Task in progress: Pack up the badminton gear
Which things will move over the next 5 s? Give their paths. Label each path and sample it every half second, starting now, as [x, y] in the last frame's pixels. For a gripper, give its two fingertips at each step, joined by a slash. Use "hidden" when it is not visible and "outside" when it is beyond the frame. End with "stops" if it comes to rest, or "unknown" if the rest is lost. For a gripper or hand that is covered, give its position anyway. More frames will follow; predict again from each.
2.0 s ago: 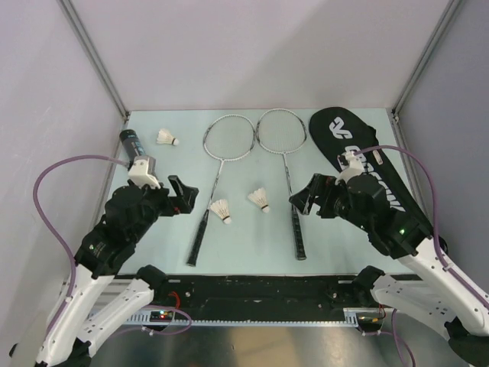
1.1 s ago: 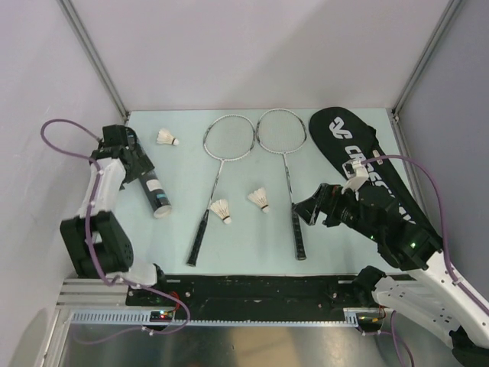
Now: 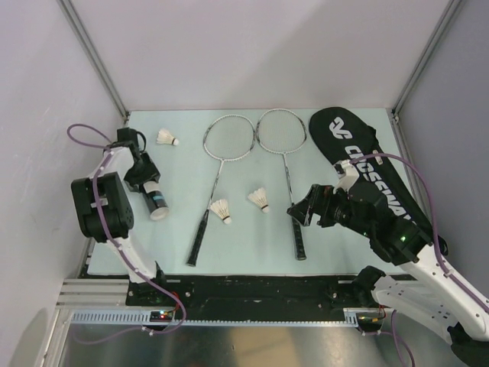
black shuttlecock tube: [144, 176] [150, 155] [177, 193] [191, 185] [217, 186] [226, 191] [232, 196] [234, 199] [231, 203] [235, 218] [234, 216]
clear plastic tube lid: hidden [154, 108] [191, 150] [215, 129] [254, 121] [264, 126] [268, 128] [272, 134] [275, 145] [295, 178] [293, 178]
robot's left gripper: [141, 190]/[156, 182] [142, 167]/[158, 159] [166, 203]/[182, 197] [177, 195]/[191, 193] [201, 204]/[209, 206] [210, 210]/[217, 213] [223, 210]/[232, 218] [232, 216]/[238, 224] [224, 218]/[232, 229] [222, 223]/[229, 241] [220, 222]/[227, 240]
robot's right gripper: [289, 210]/[310, 208] [286, 205]/[305, 204] [276, 206]/[295, 205] [261, 195]/[279, 195] [227, 181]/[241, 182] [232, 166]/[242, 168] [234, 169]/[243, 168] [244, 178]/[255, 176] [302, 176]/[314, 171] [300, 180]/[306, 175] [297, 186]/[300, 183]

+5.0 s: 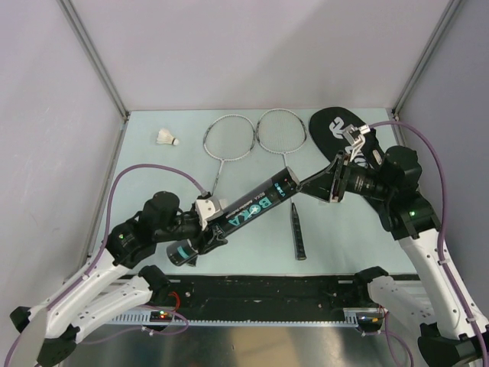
black shuttlecock tube: [234, 216] [233, 218] [226, 216] [212, 198] [211, 196] [218, 201] [219, 205] [221, 206] [221, 206] [222, 206] [224, 209]
clear plastic tube lid: [293, 178] [293, 180] [314, 171] [313, 191] [316, 225] stops
white shuttlecock: [331, 196] [331, 196] [331, 196] [331, 196] hidden hidden hidden hidden hidden [319, 164] [308, 165]
robot's left gripper: [220, 222]/[227, 240] [219, 223]/[226, 241] [210, 218]/[219, 236] [193, 202]/[207, 217] [190, 200]/[206, 213] [204, 209]/[217, 224] [207, 213]/[219, 230] [208, 214]/[220, 230] [208, 213]/[220, 229] [208, 211]/[220, 228] [203, 208]/[213, 227]
robot's right gripper: [297, 186]/[300, 183] [296, 185]/[296, 185] [314, 173]/[314, 173] [308, 184]/[308, 184] [317, 222]/[318, 223] [328, 202]/[338, 206] [329, 189]/[343, 193] [328, 189]/[340, 191] [336, 193]/[337, 193] [331, 168]/[331, 168] [318, 162]/[318, 162]

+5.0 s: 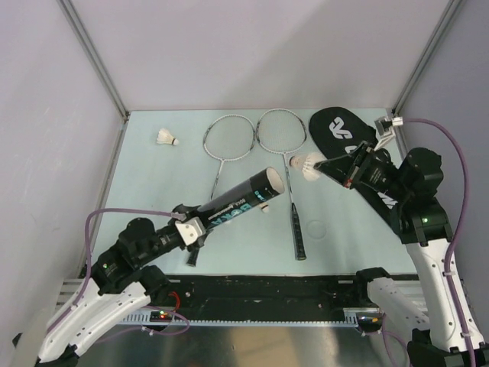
black shuttlecock tube: [225, 209] [227, 213] [221, 213] [220, 213] [218, 215] [218, 212] [215, 208] [208, 200] [200, 192] [193, 189] [200, 195]
white shuttlecock: [307, 165] [290, 187] [289, 188] [281, 199] [278, 200] [276, 195] [266, 183] [248, 167] [229, 151] hidden hidden
robot's left gripper: [203, 208]/[213, 227] [204, 209]/[212, 229] [201, 208]/[210, 228] [201, 207]/[209, 227] [200, 210]/[208, 230] [199, 207]/[208, 226] [197, 208]/[207, 228] [197, 209]/[207, 228] [179, 201]/[195, 215] [170, 199]/[189, 209] [186, 204]/[202, 218]
robot's right gripper: [316, 164]/[316, 164] [297, 195]/[297, 195] [298, 193]/[298, 193] [289, 201]/[289, 201] [278, 201]/[279, 201] [284, 196]/[293, 196] [273, 190]/[283, 190] [263, 195]/[272, 194] [284, 168]/[300, 165] [259, 185]/[274, 176] [242, 188]/[252, 180]

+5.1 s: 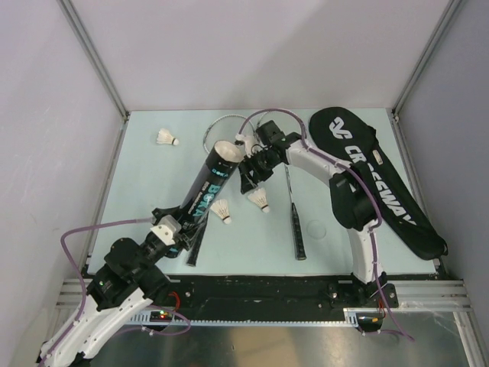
black shuttlecock tube: [203, 198] [204, 200] [205, 200] [209, 200] [214, 200] [218, 206] [221, 211] [220, 213] [218, 215] [217, 211] [204, 194]
white shuttlecock: [260, 200] [265, 203] [270, 201] [288, 169] [301, 170] [301, 176] [293, 183] hidden hidden hidden [266, 177]
robot's left gripper: [188, 205]/[204, 220] [190, 207]/[206, 222] [192, 207]/[206, 222] [193, 206]/[207, 221] [191, 201]/[204, 219] [198, 205]/[207, 225] [199, 207]/[208, 226] [199, 209]/[208, 229] [199, 211]/[207, 231] [198, 209]/[207, 229] [183, 198]/[196, 214]
robot's right gripper: [243, 192]/[253, 184] [258, 199]/[265, 194] [270, 196]/[270, 196] [289, 167]/[289, 167] [309, 173]/[309, 173] [300, 185]/[300, 185] [302, 186]/[302, 186] [276, 198]/[276, 198] [264, 203]/[264, 203] [269, 204]/[275, 192] [284, 190]/[295, 175]

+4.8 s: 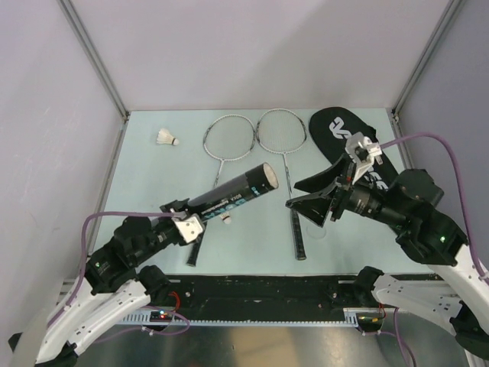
black shuttlecock tube: [216, 203] [186, 182] [163, 181] [149, 182] [155, 185] [161, 188] [182, 195] [209, 213] [219, 218] stops
white shuttlecock: [266, 177] hidden hidden hidden hidden hidden hidden [257, 187] [273, 199] [278, 206] [277, 206]
white shuttlecock: [222, 211] [222, 211] [222, 211] [222, 211] [229, 216] [234, 217] [254, 186] [302, 159] [300, 182] [298, 200] [296, 205]
robot's left gripper: [191, 201]/[202, 220] [160, 197]/[178, 208] [131, 192]/[155, 197] [139, 196]/[162, 203] [142, 198]/[164, 206] [147, 200]/[168, 209] [168, 203]/[186, 216] [192, 212]/[202, 232] [202, 214]/[209, 234] stops
robot's right gripper: [285, 199]/[293, 183] [260, 186]/[274, 177] [223, 196]/[234, 187] [207, 201]/[215, 193] [223, 214]/[228, 209] [235, 215]/[235, 215] [260, 174]/[260, 174] [312, 169]/[312, 169] [311, 194]/[311, 194] [308, 206]/[308, 206] [304, 212]/[304, 212]

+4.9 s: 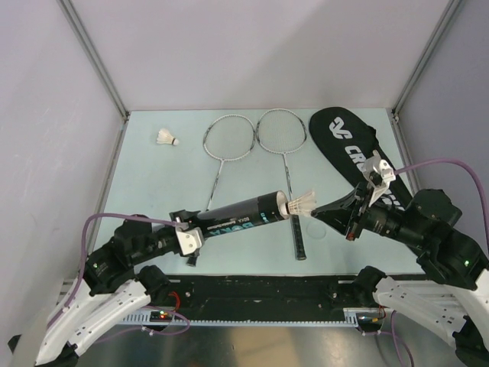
black shuttlecock tube: [222, 220] [222, 221] [222, 222] [222, 222] [221, 203] [215, 185] [211, 172] [218, 175] [227, 175] [249, 164] [279, 176]
white shuttlecock: [301, 205] [283, 204] [277, 207] hidden [269, 164] [254, 136] hidden hidden hidden hidden hidden
robot's left gripper: [202, 214]/[208, 235] [203, 214]/[210, 235] [202, 216]/[209, 237] [202, 217]/[208, 238] [205, 207]/[214, 227] [200, 193]/[214, 210] [201, 186]/[217, 200] [217, 190]/[229, 206] [222, 197]/[234, 216] [203, 189]/[222, 209] [152, 151]/[180, 152]
robot's right gripper: [311, 210]/[311, 210] [286, 214]/[286, 214] [274, 212]/[274, 212] [267, 212]/[267, 211] [301, 201]/[313, 185] [304, 199]/[330, 205] [277, 201]/[293, 192] [227, 196]/[238, 178] [212, 189]/[217, 176] [237, 166]/[241, 157] [271, 178]/[278, 169]

